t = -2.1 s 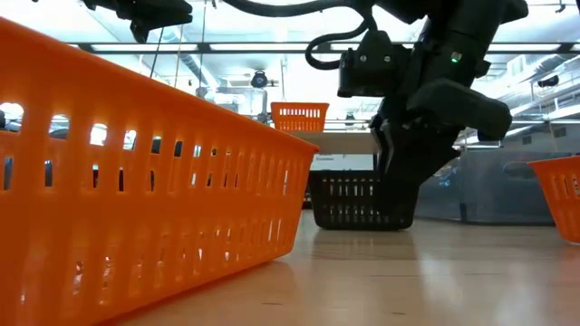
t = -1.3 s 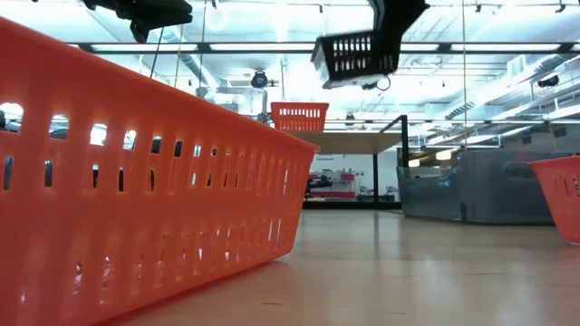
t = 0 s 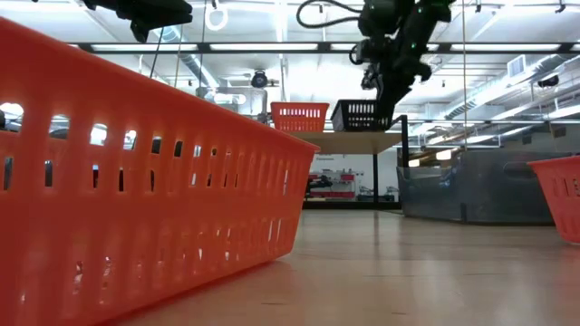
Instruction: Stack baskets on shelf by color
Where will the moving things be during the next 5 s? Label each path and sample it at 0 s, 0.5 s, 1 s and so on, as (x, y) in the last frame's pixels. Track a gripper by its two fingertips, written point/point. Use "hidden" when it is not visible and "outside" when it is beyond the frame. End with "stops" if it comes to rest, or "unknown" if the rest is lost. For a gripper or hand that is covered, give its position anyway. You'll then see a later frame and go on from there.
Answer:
translucent gray bin: (489, 186) (489, 186) (489, 186) (489, 186) (489, 186) (489, 186) (489, 186) (490, 185) (468, 163) (350, 62) (295, 27)
robot's right gripper: (373, 119)/(373, 119) (367, 119)/(367, 119) (365, 117)/(364, 118) (370, 101)/(368, 102) (418, 75)/(414, 81) (503, 113)/(492, 119) (551, 146)/(535, 150) (553, 168)/(538, 169) (495, 153)/(493, 153) (374, 4)/(373, 4) outside

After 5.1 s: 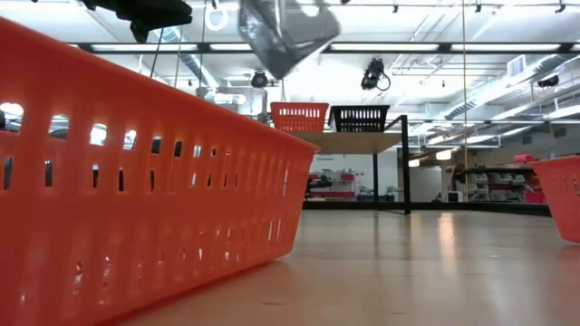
translucent gray bin: (287, 24) (236, 26) (234, 72) (241, 76) (241, 88) (239, 90) (240, 89) (245, 85) (255, 75) (259, 74) (251, 88)
robot's left gripper: (192, 19)/(191, 10) (190, 8)/outside outside stops
robot's right gripper: outside (242, 6)/(242, 6) (235, 53)/(235, 53) (241, 50)/(241, 51) (239, 49)/(243, 53) (253, 66)/(255, 69) (262, 79)/(264, 81) (261, 82)/(261, 82) (265, 47)/(265, 47) (278, 59)/(278, 60) (278, 60)/(279, 62)

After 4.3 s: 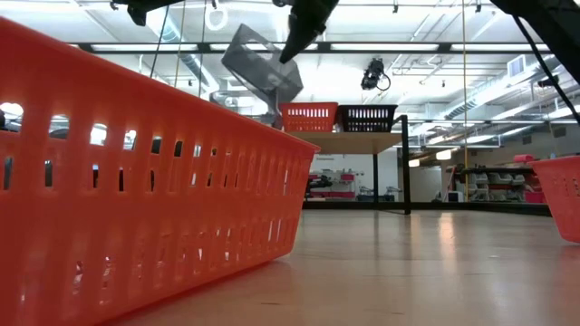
translucent gray bin: (262, 69) (254, 83) (246, 97) (242, 104) (240, 106) (238, 109) (238, 109) (238, 109) (238, 109) (240, 110) (244, 112)
robot's left gripper: outside outside outside outside outside outside (190, 9)/(190, 2) (217, 37)/(219, 35) (221, 43)/(224, 41) (240, 69)/(240, 71) (230, 99)/(227, 101)
robot's right gripper: (280, 60)/(280, 60) (279, 60)/(279, 61) (270, 53)/(271, 56) (252, 81)/(253, 80) (244, 62)/(247, 59) (248, 65)/(253, 66) (256, 70)/(260, 73) (314, 38)/(316, 44) (363, 1)/(364, 10) (426, 16)/(424, 26) (453, 33)/(448, 45)

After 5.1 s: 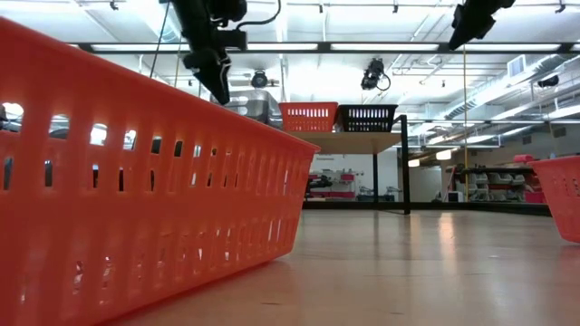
translucent gray bin: (245, 112) (246, 111) (247, 110) (242, 106) (236, 105) (231, 103) (226, 104) stops
translucent gray bin: (245, 113) (246, 113) (247, 112) (242, 110) (237, 110) (231, 110) (226, 110) stops
robot's left gripper: (228, 101)/(225, 103) (232, 80)/(228, 84) (219, 115)/(215, 115) (216, 109)/(212, 108) (218, 108)/(216, 106) (216, 107)/(216, 106) (214, 108)/(214, 107) (217, 97)/(216, 95) (208, 49)/(207, 46) (198, 32)/(191, 24) (177, 78)/(167, 72)
robot's right gripper: (455, 36)/(449, 48) (450, 28)/(443, 41) (451, 28)/(443, 41) (451, 28)/(443, 41) (449, 26)/(441, 39) (449, 26)/(441, 39) (448, 26)/(441, 39) (449, 26)/(441, 39) (454, 20)/(445, 35) (457, 26)/(447, 41) (566, 80)/(548, 98)

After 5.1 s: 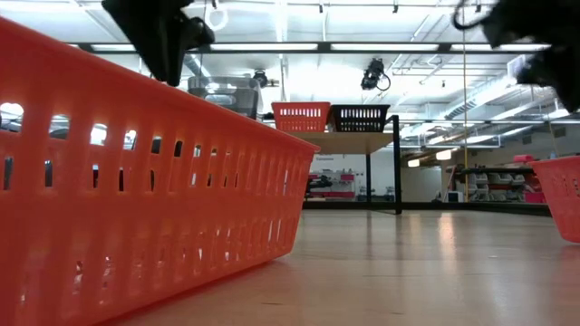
black slotted basket: hidden hidden hidden hidden (493, 200) (485, 200) (498, 201) (504, 191) (457, 114) (359, 33) (351, 72)
robot's left gripper: (172, 85)/(162, 80) (158, 96)/(148, 92) (147, 91)/(137, 86) (152, 90)/(141, 86) (154, 89)/(144, 85) (158, 88)/(147, 83) (154, 85)/(143, 79) (157, 85)/(146, 80) (157, 85)/(147, 80) (161, 86)/(152, 82) (162, 86)/(153, 82)
robot's right gripper: outside outside outside (566, 206)/(543, 195) (414, 155)/(417, 149) (569, 155)/(533, 156) (578, 196)/(532, 190) (562, 199)/(559, 199) (469, 81)/(467, 81) (350, 11)/(350, 11) (333, 50)/(333, 50)

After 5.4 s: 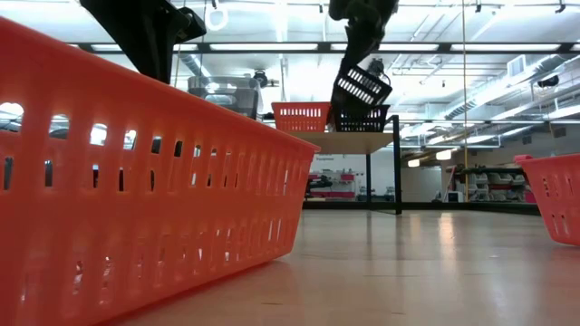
black slotted basket: (361, 91) (362, 97) (362, 102) (361, 113) stops
orange slotted basket: (136, 186) (136, 186) (136, 186) (136, 186) (136, 186) (136, 186) (136, 186) (137, 187) (138, 191) (167, 162) (276, 65)
robot's left gripper: (163, 85)/(154, 81) (163, 85)/(155, 82) (163, 85)/(155, 82) (163, 85)/(155, 82) (117, 119)/(102, 115) (104, 144)/(75, 138) (68, 50)/outside outside outside (92, 150)/(87, 150) (296, 26)/(296, 26)
robot's right gripper: (341, 73)/(341, 73) (344, 77)/(344, 77) (343, 77)/(345, 79) (363, 75)/(364, 76) (386, 61)/(384, 69) (431, 78)/(425, 87) (491, 81)/(483, 93) (549, 113)/(537, 123) (576, 102)/(560, 115) outside/(574, 107) (566, 91)/(548, 105)

